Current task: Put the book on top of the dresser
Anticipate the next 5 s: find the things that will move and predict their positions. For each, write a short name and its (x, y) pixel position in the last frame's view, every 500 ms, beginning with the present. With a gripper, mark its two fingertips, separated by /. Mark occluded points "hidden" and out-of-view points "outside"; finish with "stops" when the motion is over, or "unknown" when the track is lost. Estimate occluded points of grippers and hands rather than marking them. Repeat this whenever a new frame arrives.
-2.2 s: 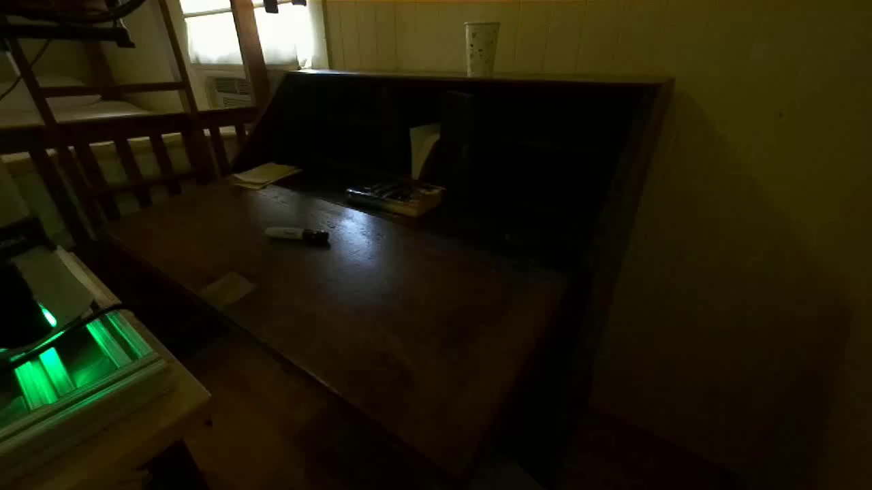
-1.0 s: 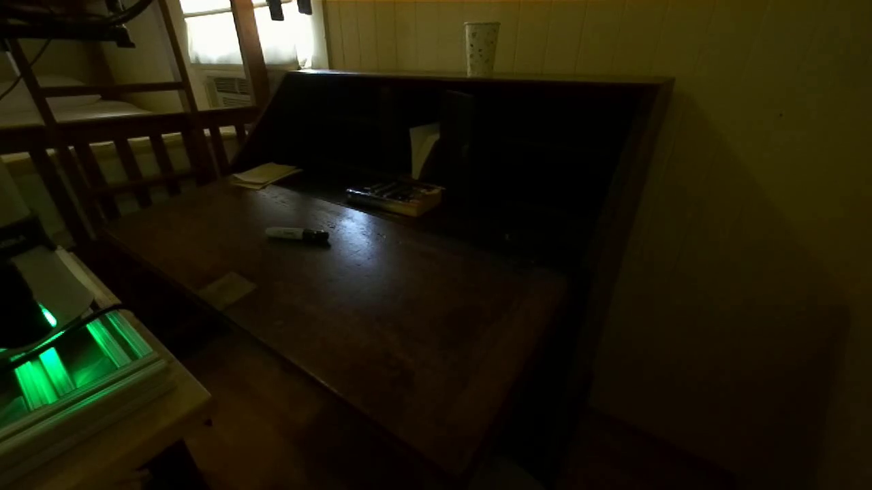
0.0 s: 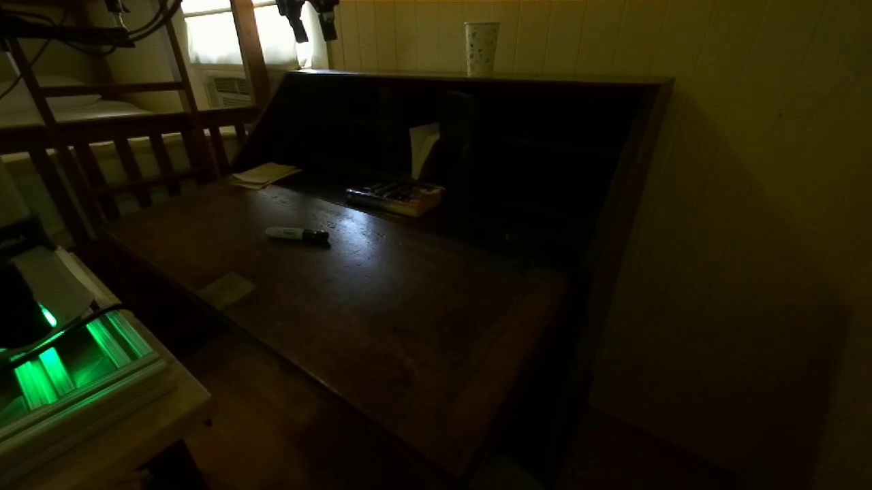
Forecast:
gripper: (332, 39)/(307, 44) (332, 39)/(307, 43) (332, 39)/(307, 43) (332, 39)/(307, 43) (332, 39)/(307, 43) (332, 39)/(307, 43) (332, 39)/(307, 43) (332, 39)/(307, 43) (332, 43)/(307, 47) (347, 58)/(322, 62) (373, 81)/(347, 82)

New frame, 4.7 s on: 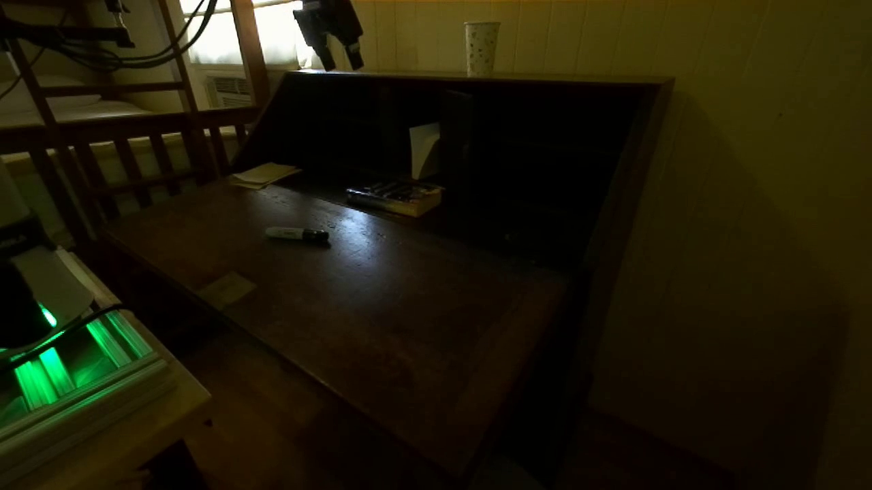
gripper: (360, 68)/(334, 70) (383, 90)/(357, 91) (388, 106)/(363, 104) (390, 110)/(365, 107) (402, 138)/(380, 133) (404, 147)/(382, 140) (411, 156)/(389, 148) (417, 161)/(395, 153) (423, 161)/(400, 154) stops

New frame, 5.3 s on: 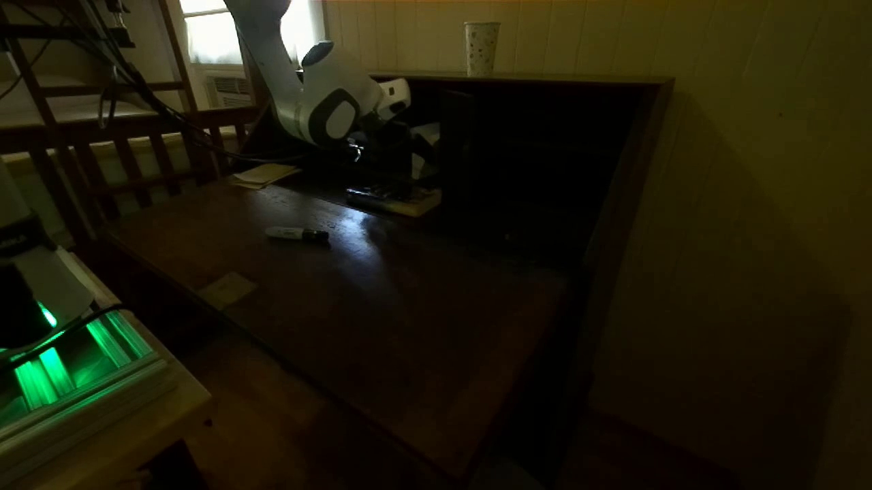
white paperback book: (431, 150) (431, 150) (431, 150) (431, 150) (431, 150) (432, 151) (433, 151) (432, 149) (427, 144) (420, 142) (409, 142)
gripper: (431, 161)/(407, 154) (435, 159)/(412, 152) (439, 157)/(416, 150) (439, 159)/(416, 151) (438, 159)/(419, 153) (434, 159)/(426, 156) (433, 158)/(427, 156) (431, 156)/(426, 153) (426, 151)/(420, 149) (417, 145)/(410, 144) (403, 143)/(397, 142)

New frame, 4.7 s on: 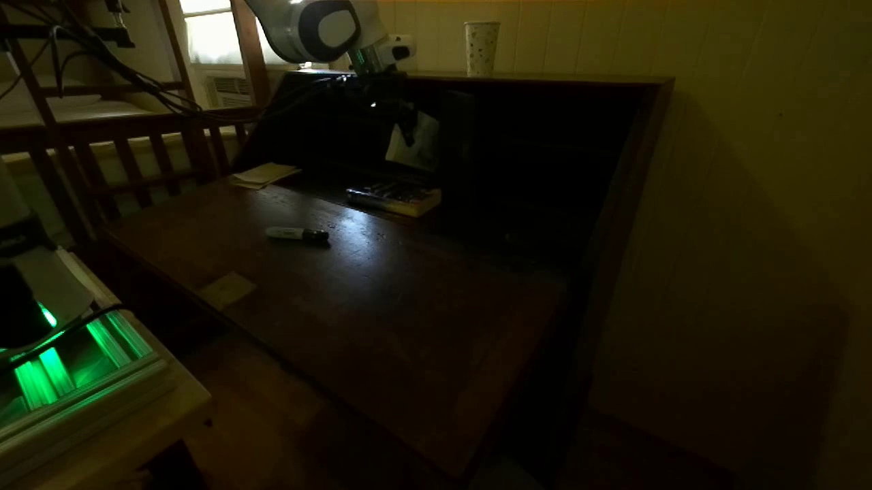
white paperback book: (416, 142) (403, 142) (388, 141) (377, 123) (366, 106) (356, 87) (350, 61) (350, 36) (360, 23) (376, 25) (391, 27)
gripper: (411, 144)/(405, 143) (395, 142)/(389, 141) (378, 140)/(371, 140) (371, 123)/(363, 124) (358, 96)/(350, 99) (344, 69)/(336, 73) (339, 46)/(332, 51) (337, 14)/(330, 20) outside outside/(371, 9) (390, 9)/(383, 18)

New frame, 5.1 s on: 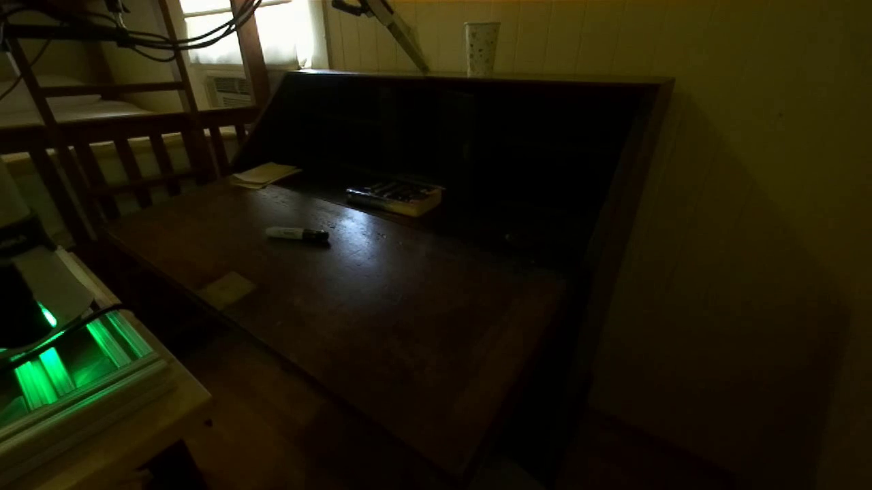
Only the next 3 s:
white paperback book: (395, 27) (405, 37) (411, 46) (427, 63) (433, 69) stops
gripper: (393, 13)/(386, 21) (405, 29)/(398, 36) (411, 40)/(404, 47) (416, 43)/(404, 54) (420, 39)/(393, 59) (418, 26)/(389, 42) (410, 5)/(381, 17)

